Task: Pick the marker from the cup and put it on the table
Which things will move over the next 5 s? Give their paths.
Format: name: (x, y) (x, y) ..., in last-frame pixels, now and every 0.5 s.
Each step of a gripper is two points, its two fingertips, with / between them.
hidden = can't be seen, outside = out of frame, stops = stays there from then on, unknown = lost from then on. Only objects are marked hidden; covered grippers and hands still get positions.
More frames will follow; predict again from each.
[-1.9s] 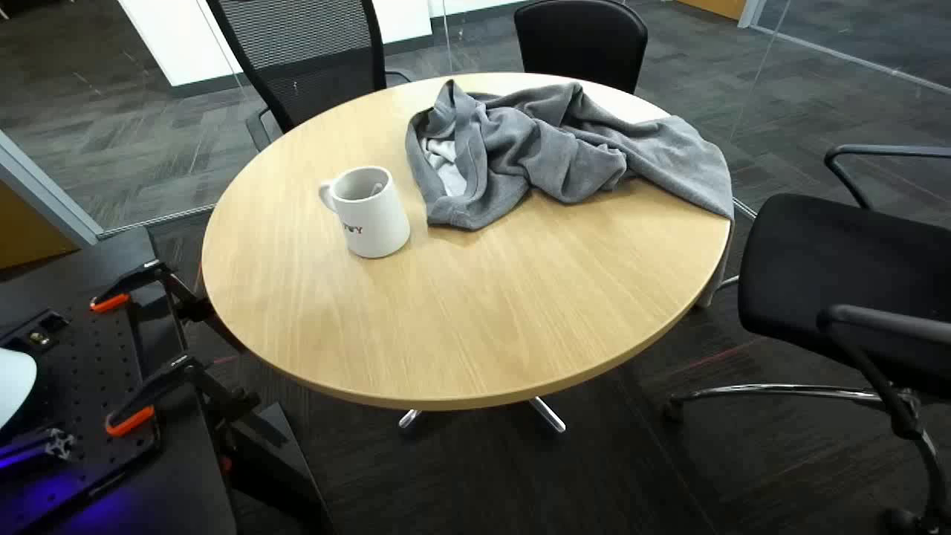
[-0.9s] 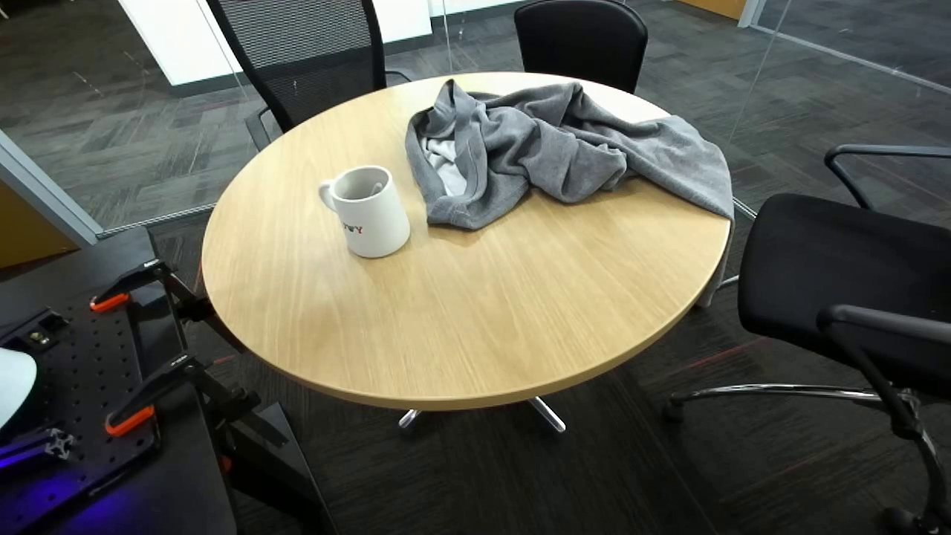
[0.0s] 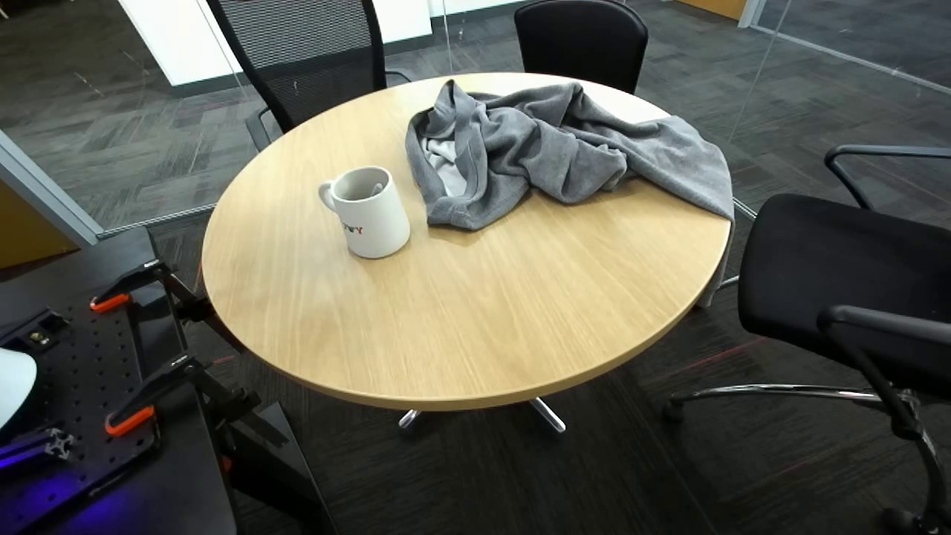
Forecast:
gripper: outside outside outside outside (221, 44)/(275, 18) (254, 88)/(305, 57) (275, 126)/(325, 94) (305, 137)/(347, 102) (317, 161)/(359, 128) (327, 176)/(369, 143) (327, 180)/(370, 148)

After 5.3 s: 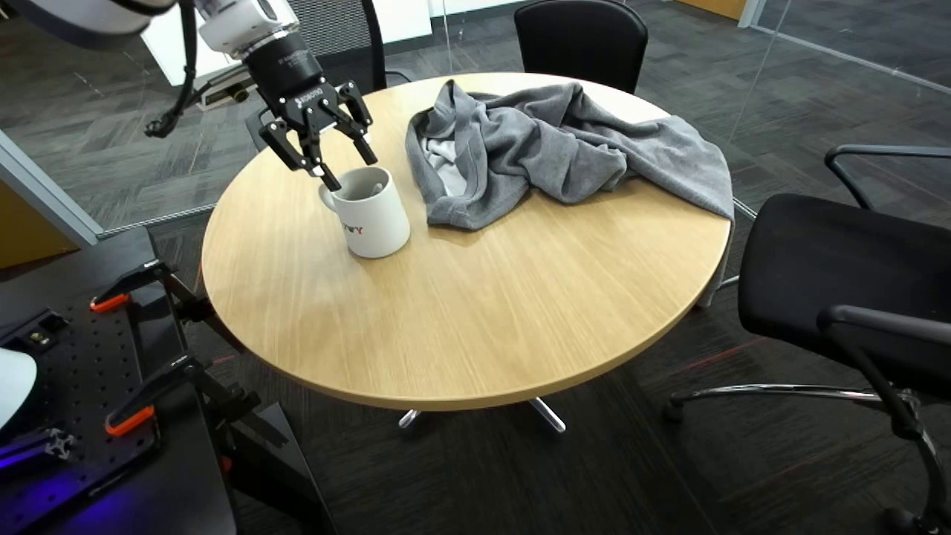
grey marker with green cap: (370, 213) (370, 213) (370, 213) (370, 213) (370, 213) (367, 205) (362, 170) (352, 126) (333, 110) (314, 94) (299, 97)
gripper: (336, 187)/(370, 162) (347, 185)/(372, 166) (351, 190)/(373, 174) (357, 199)/(378, 184) (367, 203)/(384, 191) (371, 192)/(377, 188) (364, 158)/(369, 154) (350, 96)/(355, 90) (330, 55)/(334, 50) (314, 54)/(315, 50) (304, 84)/(303, 82)

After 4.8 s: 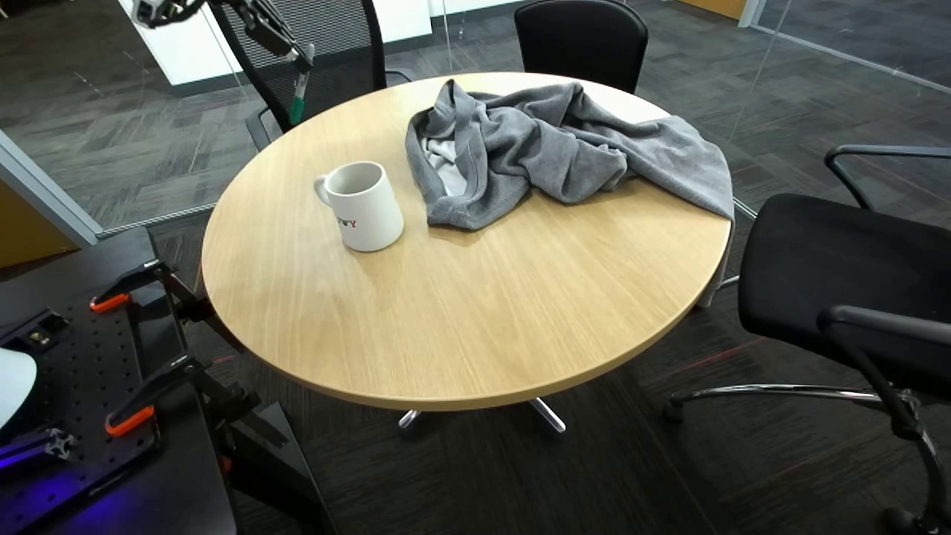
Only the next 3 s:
grey marker with green cap: (303, 85) (292, 116) (294, 142) (299, 167) (301, 175) stops
gripper: (308, 68)/(308, 65) (301, 103)/(299, 100) (310, 129)/(308, 127) (317, 160)/(315, 158) (321, 164)/(314, 154) (317, 127)/(303, 111) (296, 96)/(283, 79)

